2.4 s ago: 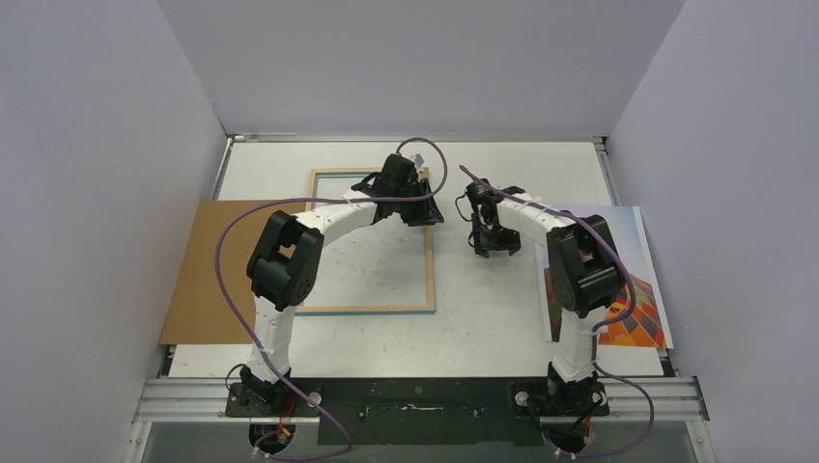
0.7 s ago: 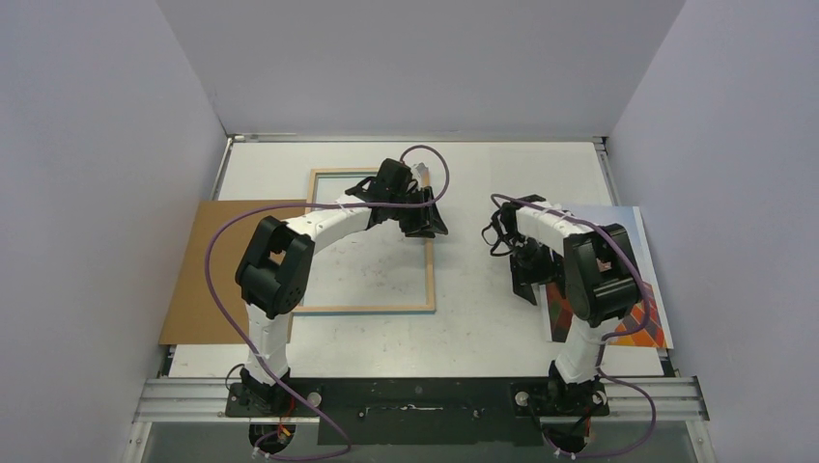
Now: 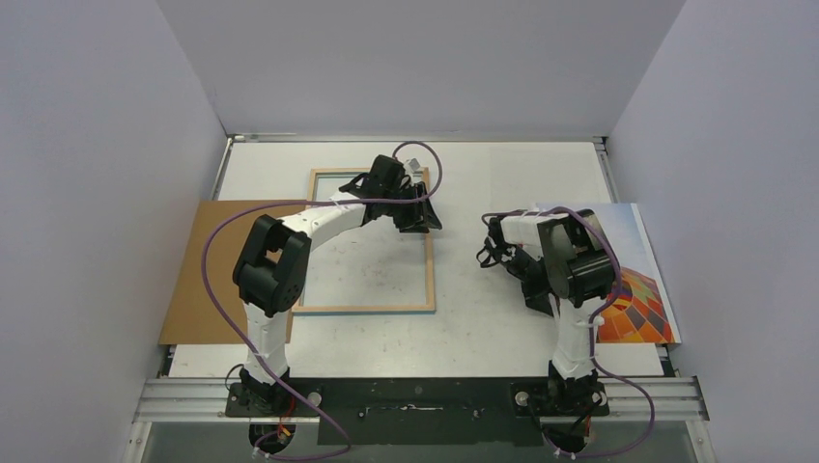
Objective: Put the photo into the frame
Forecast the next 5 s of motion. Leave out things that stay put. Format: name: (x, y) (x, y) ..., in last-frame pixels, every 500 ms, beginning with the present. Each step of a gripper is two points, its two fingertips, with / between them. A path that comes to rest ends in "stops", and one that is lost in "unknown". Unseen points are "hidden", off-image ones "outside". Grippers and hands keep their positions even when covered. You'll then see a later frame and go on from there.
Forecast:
hot-air balloon photo: (608, 271) (606, 270) (565, 225) (446, 234) (324, 253) (302, 256) (286, 259) (278, 262) stops
robot's left gripper: (429, 229)/(441, 225) (426, 228)/(437, 224) (404, 212)/(418, 208) (307, 172)/(327, 164) (251, 168)/(272, 156) (243, 160)/(265, 148) (222, 158)/(246, 144) (248, 155)/(283, 141) (328, 175)/(368, 168) (428, 208)/(455, 204) (474, 208)/(499, 209)
robot's right gripper: (556, 314)/(570, 307) (562, 295)/(564, 294) (533, 253)/(536, 252) (411, 220)/(413, 220) (304, 288)/(306, 287) (259, 279)/(262, 279) (243, 284)/(252, 284) (264, 252)/(281, 255) (421, 181)/(445, 189) (522, 211)/(555, 222) (562, 216)/(592, 234)

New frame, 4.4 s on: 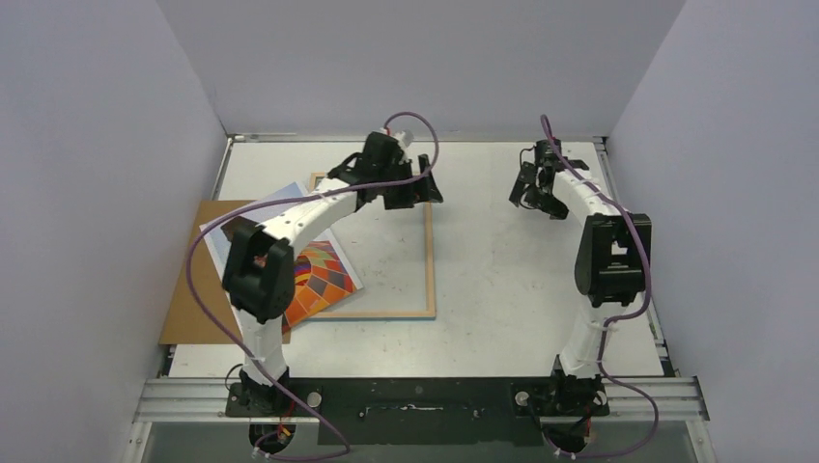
robot's left gripper: (415, 204)/(442, 198) (472, 207)/(497, 209) (472, 223)/(495, 220) (482, 228)/(503, 223) (481, 232)/(500, 229) (491, 267)/(509, 271) (488, 271)/(506, 276) (466, 252)/(485, 255) (464, 256)/(483, 259) (463, 256)/(482, 258) (470, 255)/(489, 258)
robot's right gripper: (517, 205)/(550, 217) (559, 216)/(590, 232) (577, 215)/(605, 236) (581, 219)/(608, 241) (573, 232)/(595, 259) (559, 277)/(580, 308) (574, 247)/(600, 275) (528, 174)/(555, 189) (513, 157)/(539, 170) (515, 169)/(541, 179) (539, 197)/(568, 207)

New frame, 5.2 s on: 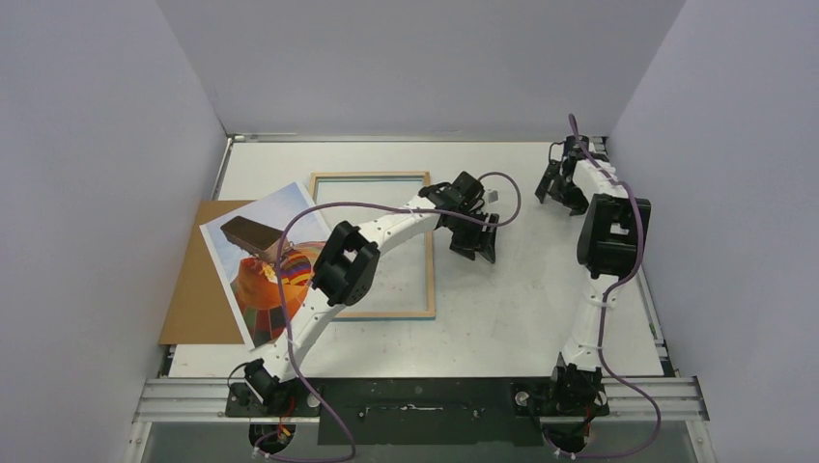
robot's left gripper: (476, 258)/(494, 261) (485, 265)/(504, 267) (490, 264)/(508, 267) (498, 267)/(515, 272) (491, 268)/(510, 270) (493, 270)/(513, 271) (505, 274)/(523, 273) (515, 280)/(531, 279) (471, 266)/(485, 266) (429, 230)/(443, 228) (413, 227)/(426, 223)
robot's right gripper: (544, 203)/(572, 215) (578, 219)/(612, 236) (602, 272)/(629, 301) (609, 300)/(635, 332) (615, 306)/(636, 341) (626, 291)/(642, 327) (617, 277)/(628, 313) (595, 276)/(604, 311) (553, 284)/(581, 308) (501, 322)/(537, 321) (495, 334)/(528, 331)

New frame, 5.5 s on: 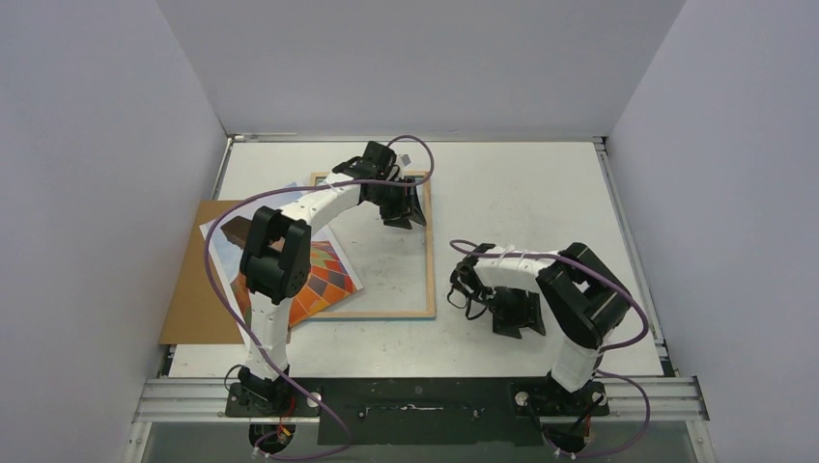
robot's left gripper: (412, 226)/(425, 222) (412, 225)/(424, 221) (411, 226)/(424, 221) (411, 227)/(423, 222) (420, 231)/(432, 227) (443, 246)/(456, 243) (458, 249)/(470, 245) (483, 258)/(494, 253) (480, 257)/(492, 253) stops
robot's right gripper: (521, 336)/(544, 333) (527, 312)/(553, 307) (540, 300)/(565, 291) (554, 284)/(576, 273) (537, 279)/(564, 272) (542, 275)/(568, 270) (552, 270)/(577, 263) (553, 245)/(580, 241) (528, 224)/(554, 230) (570, 212)/(597, 220) (604, 215)/(628, 221)

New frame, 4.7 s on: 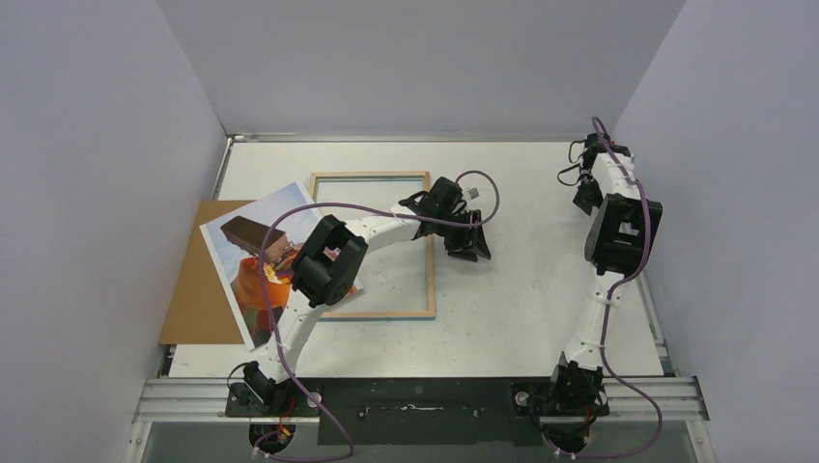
robot's left gripper: (478, 258)/(490, 256) (474, 263)/(486, 261) (471, 265)/(483, 263) (469, 264)/(481, 262) (469, 262)/(481, 260) (469, 257)/(481, 255) (474, 240)/(487, 239) (465, 217)/(478, 217) (473, 204)/(488, 205) (495, 197)/(508, 199) (498, 212)/(508, 215)
robot's right gripper: (590, 214)/(617, 222) (609, 209)/(632, 214) (620, 212)/(642, 216) (623, 216)/(645, 220) (625, 227)/(643, 229) (625, 227)/(636, 229) (612, 225)/(627, 229) (592, 223)/(610, 228) (581, 224)/(599, 230) (577, 222)/(594, 227) (576, 219)/(593, 225)

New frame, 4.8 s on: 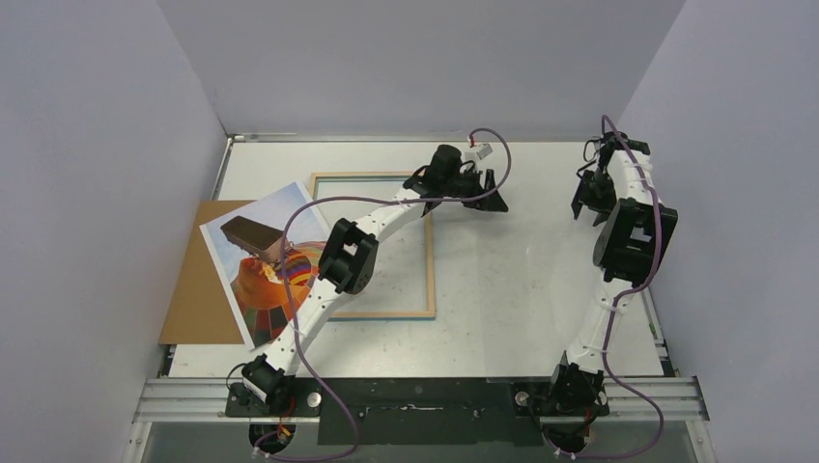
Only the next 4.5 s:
clear plastic sheet: (537, 275) (537, 275) (532, 277) (525, 278) (513, 274) (503, 266) (497, 258) (494, 253) (493, 247) (488, 235)
robot's left gripper: (496, 205)/(508, 208) (496, 218)/(505, 221) (486, 220)/(498, 224) (490, 232)/(491, 232) (469, 209)/(470, 209) (465, 197)/(467, 196) (457, 184)/(458, 183) (459, 180)/(460, 179) (461, 170)/(462, 170) (445, 157)/(446, 156)
robot's right gripper: (577, 219)/(594, 225) (575, 219)/(592, 225) (573, 221)/(590, 226) (573, 220)/(592, 228) (559, 208)/(585, 223) (556, 201)/(578, 219) (570, 190)/(588, 213) (549, 206)/(568, 225) (532, 202)/(546, 218) (519, 212)/(527, 222)

